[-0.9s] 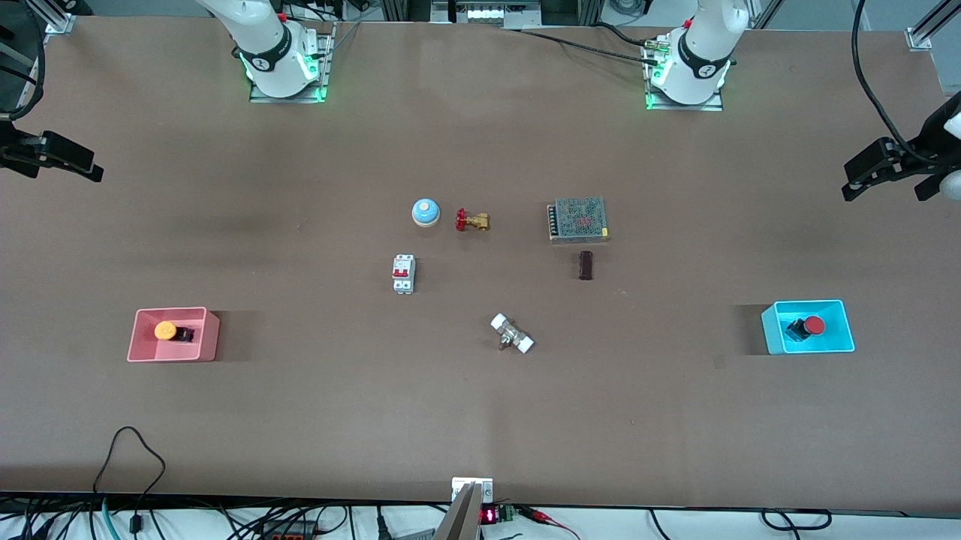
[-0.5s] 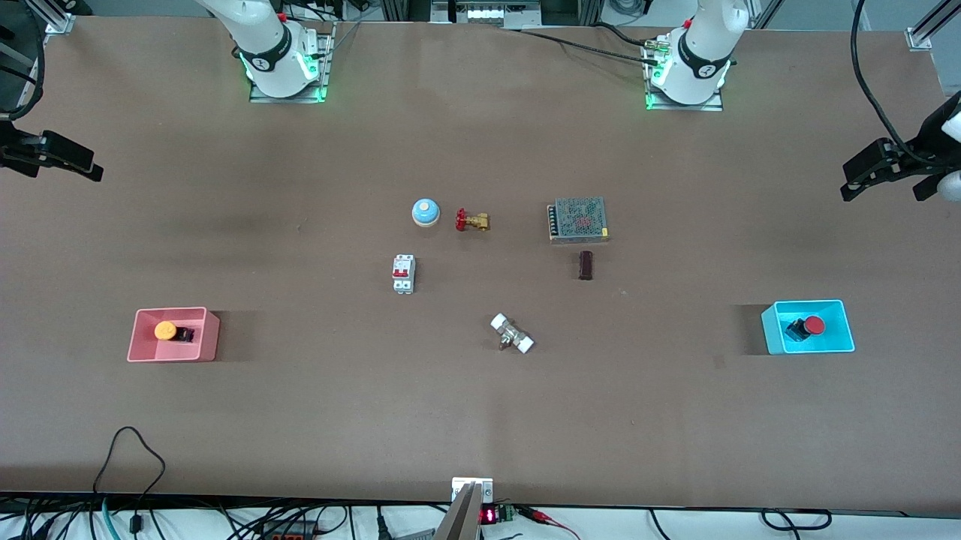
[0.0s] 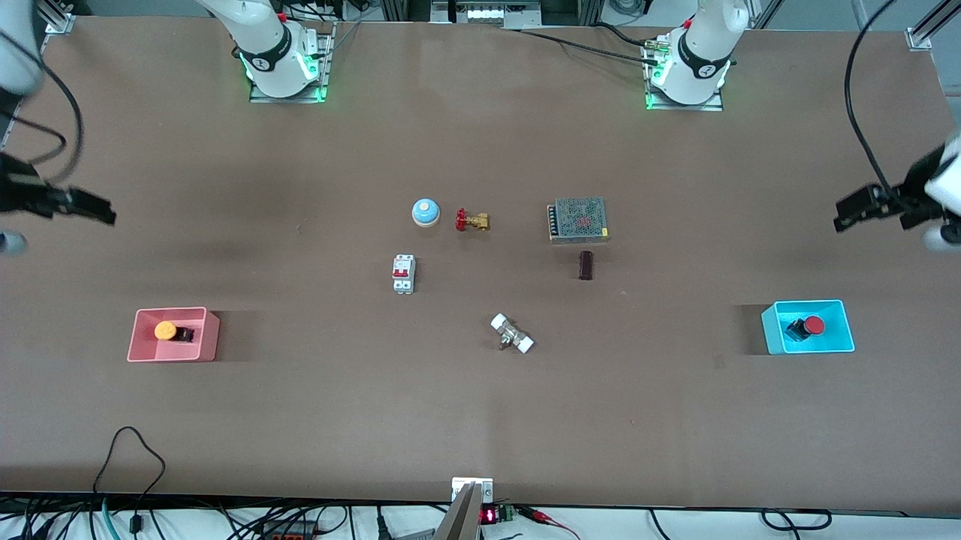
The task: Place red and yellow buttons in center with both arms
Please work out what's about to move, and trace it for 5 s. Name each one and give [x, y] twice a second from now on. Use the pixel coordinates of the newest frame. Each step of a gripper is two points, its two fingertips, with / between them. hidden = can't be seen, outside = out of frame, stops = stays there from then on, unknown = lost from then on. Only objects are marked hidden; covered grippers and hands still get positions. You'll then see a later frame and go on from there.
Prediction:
yellow push button: [173, 332] [173, 332] [173, 332] [173, 332] [173, 332] [172, 331] [169, 326] [208, 320] [246, 313] [309, 311] [353, 310]
red push button: [808, 327] [808, 327] [808, 327] [808, 327] [808, 327] [819, 329] [817, 315] [743, 310] [668, 305] [635, 305] [621, 306]
robot's left gripper: [838, 227]/[900, 225] [841, 276]/[894, 272] [820, 315]/[866, 312] [794, 325]/[835, 322] [800, 326]/[826, 324] [815, 330]/[834, 328] [812, 312]/[833, 311] [726, 309]/[746, 307] [661, 306]/[679, 302] [622, 306]/[639, 302] [619, 314]/[650, 305]
robot's right gripper: [54, 215]/[111, 221] [94, 299]/[145, 304] [135, 326]/[180, 327] [140, 329]/[183, 329] [146, 330]/[187, 331] [160, 330]/[181, 330] [154, 324]/[170, 324] [134, 313]/[152, 313] [228, 315]/[246, 312] [309, 314]/[326, 312] [340, 312]/[356, 312]

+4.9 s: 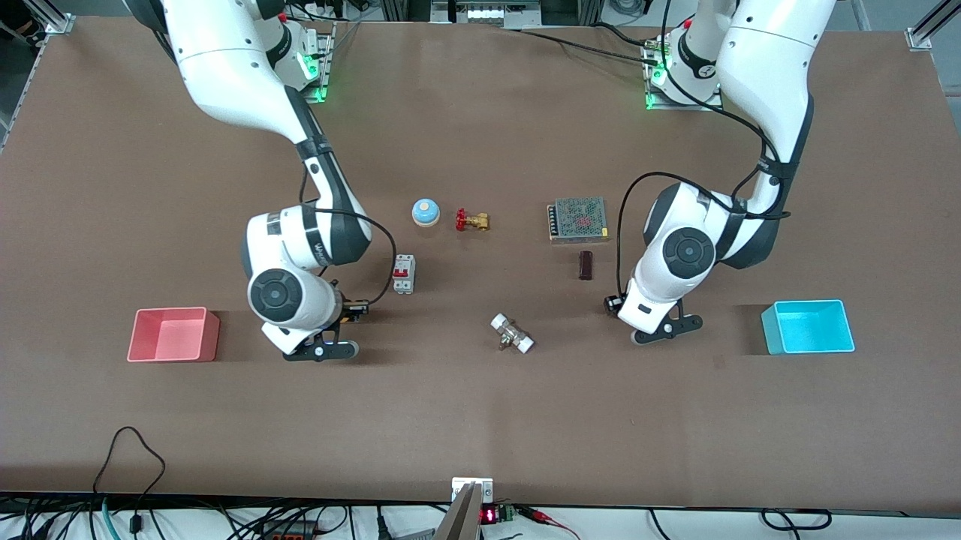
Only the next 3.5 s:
robot's left gripper: [616, 310]/[643, 302] [653, 317]/[692, 305] [733, 288]/[782, 279] [808, 238]/[866, 236] [826, 207]/[888, 209] [823, 199]/[886, 202] [831, 186]/[895, 188] [840, 175]/[907, 177]
robot's right gripper: [334, 313]/[350, 312] [348, 310]/[364, 311] [339, 310]/[370, 310] [322, 315]/[365, 317] [227, 280]/[278, 287] [104, 259]/[157, 269] [49, 217]/[106, 223] [49, 192]/[107, 196]

